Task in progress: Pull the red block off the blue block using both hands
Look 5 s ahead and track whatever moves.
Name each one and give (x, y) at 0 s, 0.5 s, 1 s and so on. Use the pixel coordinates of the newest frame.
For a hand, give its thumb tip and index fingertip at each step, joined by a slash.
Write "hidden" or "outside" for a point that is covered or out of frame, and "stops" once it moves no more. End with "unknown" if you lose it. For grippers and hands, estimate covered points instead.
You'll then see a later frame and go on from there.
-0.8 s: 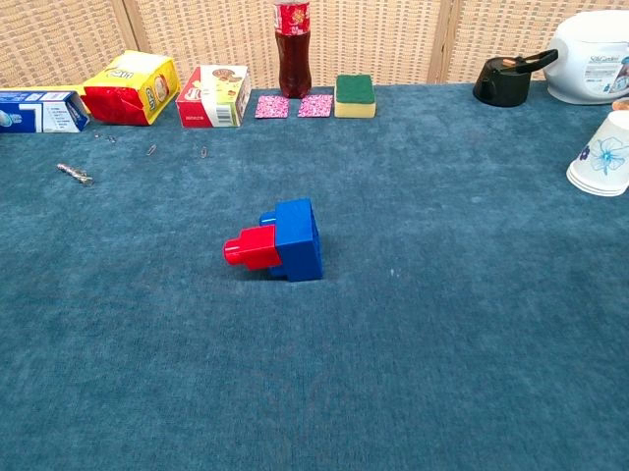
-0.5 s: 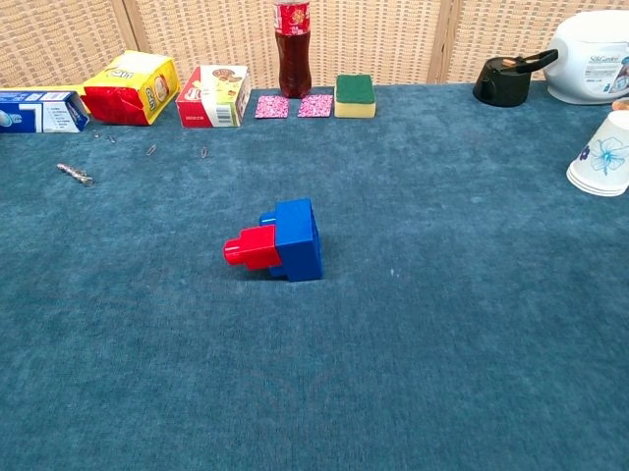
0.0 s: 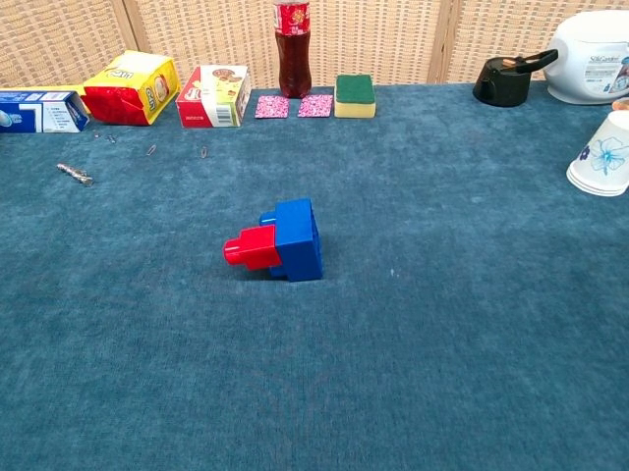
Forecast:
red block: (253, 247) (253, 247) (253, 247) (253, 247) (252, 251) (252, 250) (258, 221) (291, 170) (315, 127) (309, 119) (300, 114)
blue block: (294, 239) (294, 239) (294, 239) (294, 239) (294, 243) (294, 244) (302, 222) (334, 183) (359, 153) (353, 149) (345, 148)
left robot hand: outside outside outside outside outside outside outside outside (154, 130)/(189, 61) (250, 138)/(287, 75) (291, 137)/(319, 85)
right robot hand: outside (627, 235)/(593, 128) (477, 269)/(417, 150) (367, 278)/(314, 166) (329, 276)/(289, 191) (308, 270)/(280, 209) (311, 244)/(293, 186) (345, 200)/(330, 144) (371, 162)/(358, 110) (365, 155)/(355, 107) (357, 151)/(349, 106)

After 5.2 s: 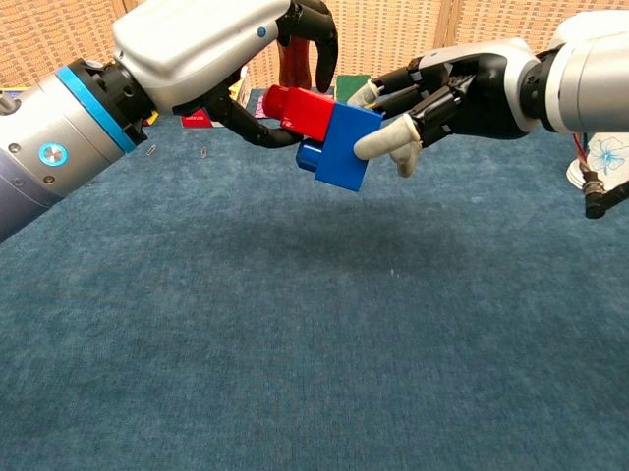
red block: (299, 111) (302, 108) (278, 96) (223, 87) (143, 102) (88, 155) (127, 193) (192, 214) (199, 215) stops
blue block: (343, 146) (349, 144) (360, 131) (376, 130) (372, 184) (394, 234) (406, 227) (414, 226) stops
left robot hand: (300, 136)/(322, 90) (304, 133)/(314, 88) (282, 123)/(292, 77) (226, 115)/(235, 68) (147, 127)/(156, 82) (90, 179)/(103, 139) (128, 217)/(152, 176) (200, 247)/(265, 179) (108, 194)/(161, 105) (0, 147)/(8, 55) outside
right robot hand: (356, 149)/(348, 105) (363, 147)/(354, 106) (374, 133)/(369, 98) (391, 132)/(384, 98) (385, 190)/(372, 145) (408, 248)/(384, 195) (426, 196)/(389, 135) (445, 136)/(410, 70) (478, 126)/(451, 75) (535, 125)/(518, 83) outside

